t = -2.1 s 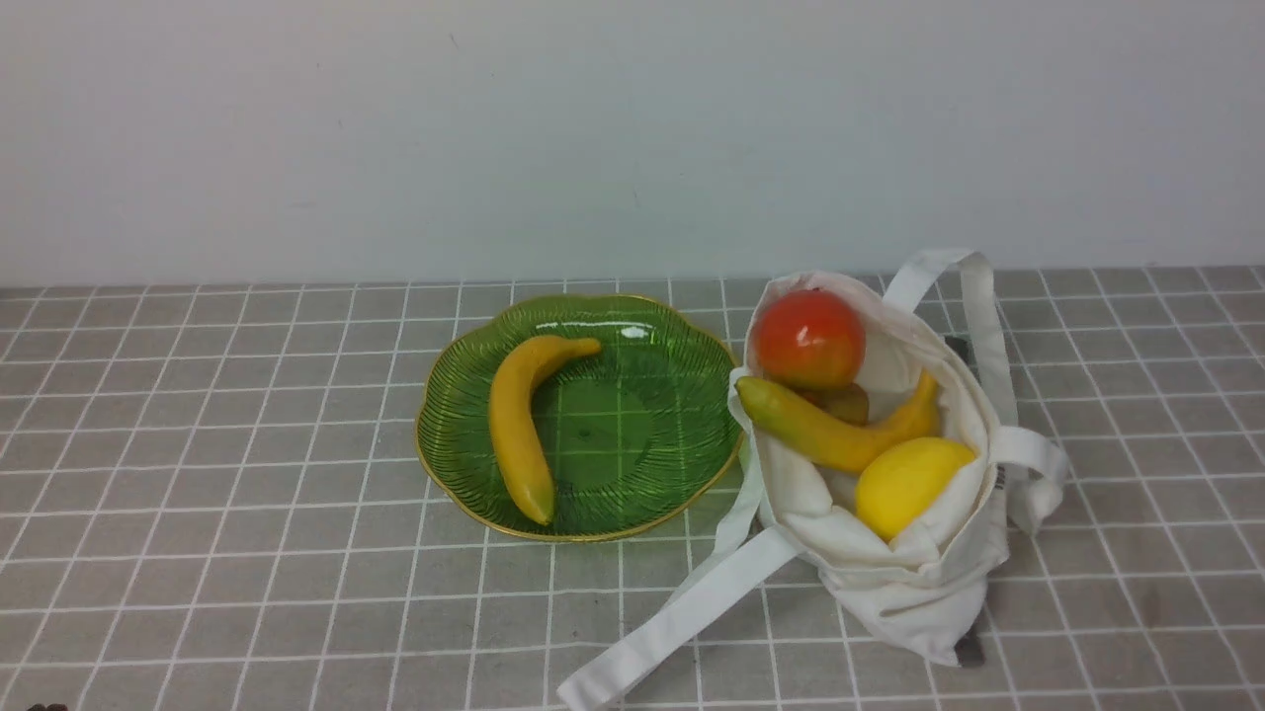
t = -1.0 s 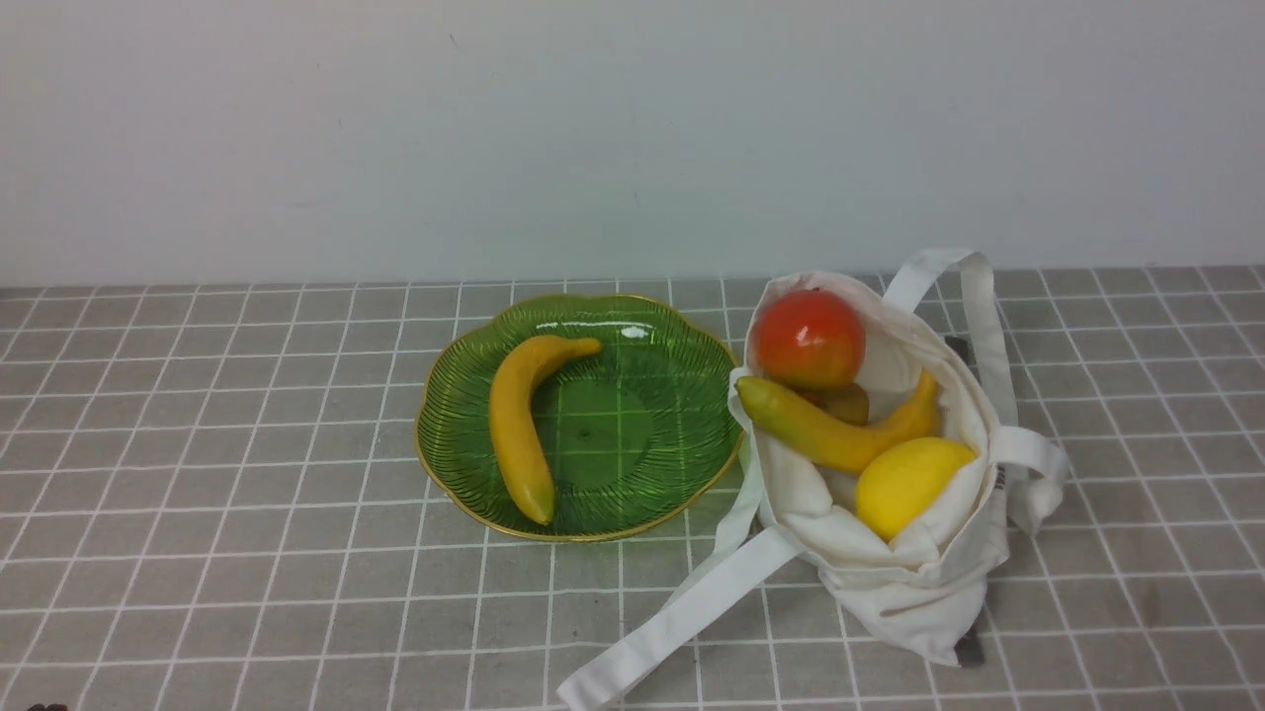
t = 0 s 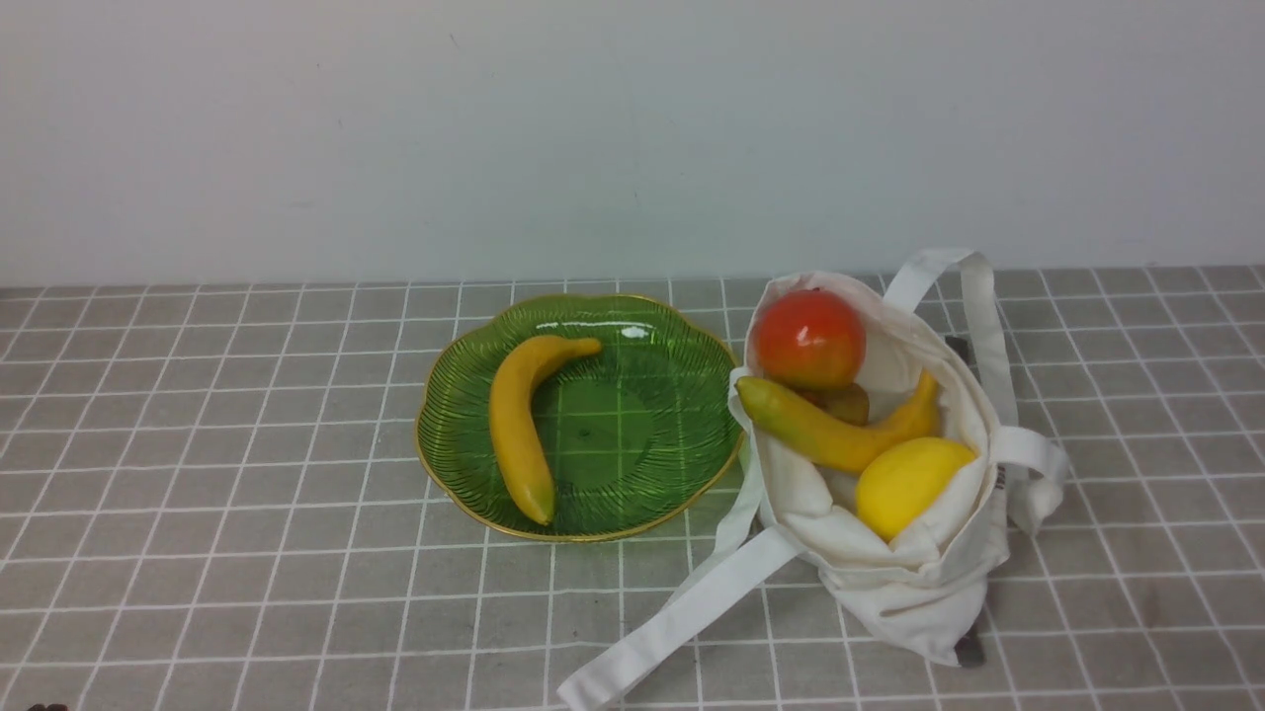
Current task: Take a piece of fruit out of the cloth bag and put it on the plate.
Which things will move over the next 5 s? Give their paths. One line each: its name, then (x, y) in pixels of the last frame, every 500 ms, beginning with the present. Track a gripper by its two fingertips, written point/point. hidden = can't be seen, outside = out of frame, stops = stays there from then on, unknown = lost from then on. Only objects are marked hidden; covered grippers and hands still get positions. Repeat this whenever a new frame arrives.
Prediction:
red pomegranate: (808, 340) (808, 340) (808, 340) (808, 340) (806, 340) (798, 341) (807, 334) (813, 313) (606, 345) stops
robot's right gripper: outside outside outside (860, 457)/(888, 451) (778, 323)/(876, 328) (756, 345)/(847, 362) (770, 355)/(853, 361) (787, 299)/(884, 304) (586, 386)/(669, 356) (573, 389)/(664, 358) (632, 379)/(710, 331)

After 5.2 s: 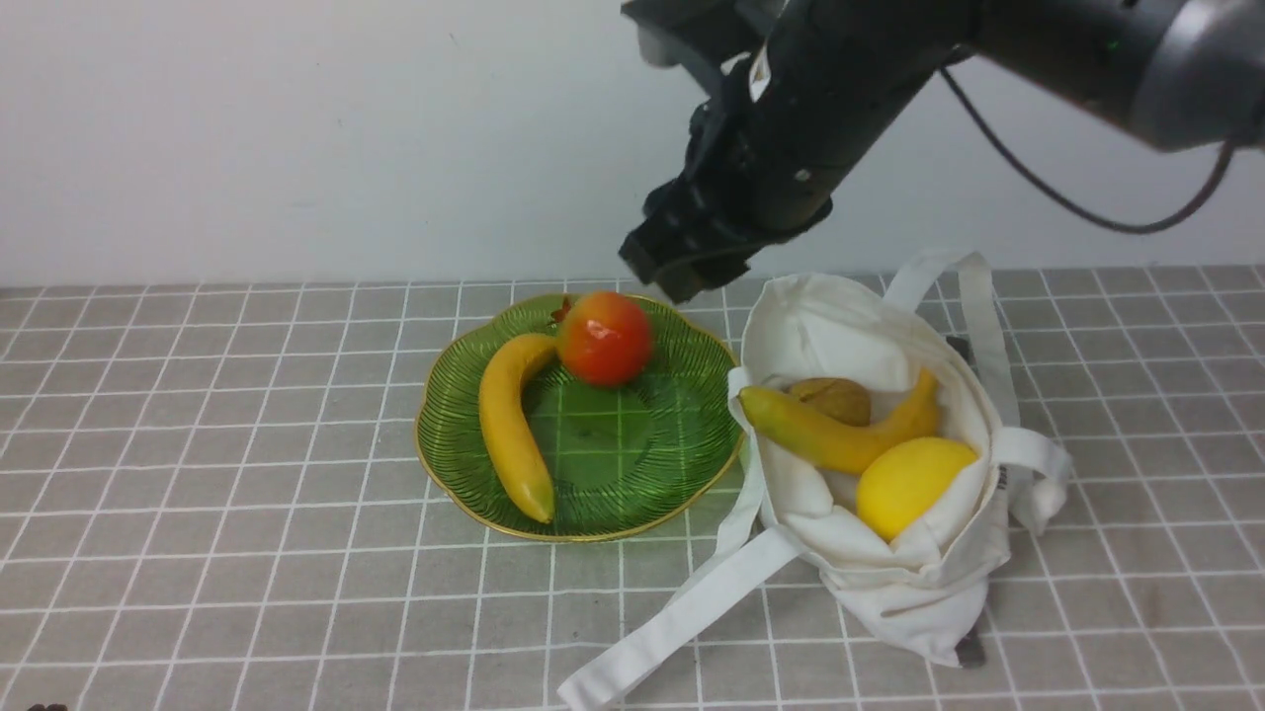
robot's right gripper: (667, 285)/(713, 253) (1087, 365)/(1087, 365) outside outside outside outside outside outside stops

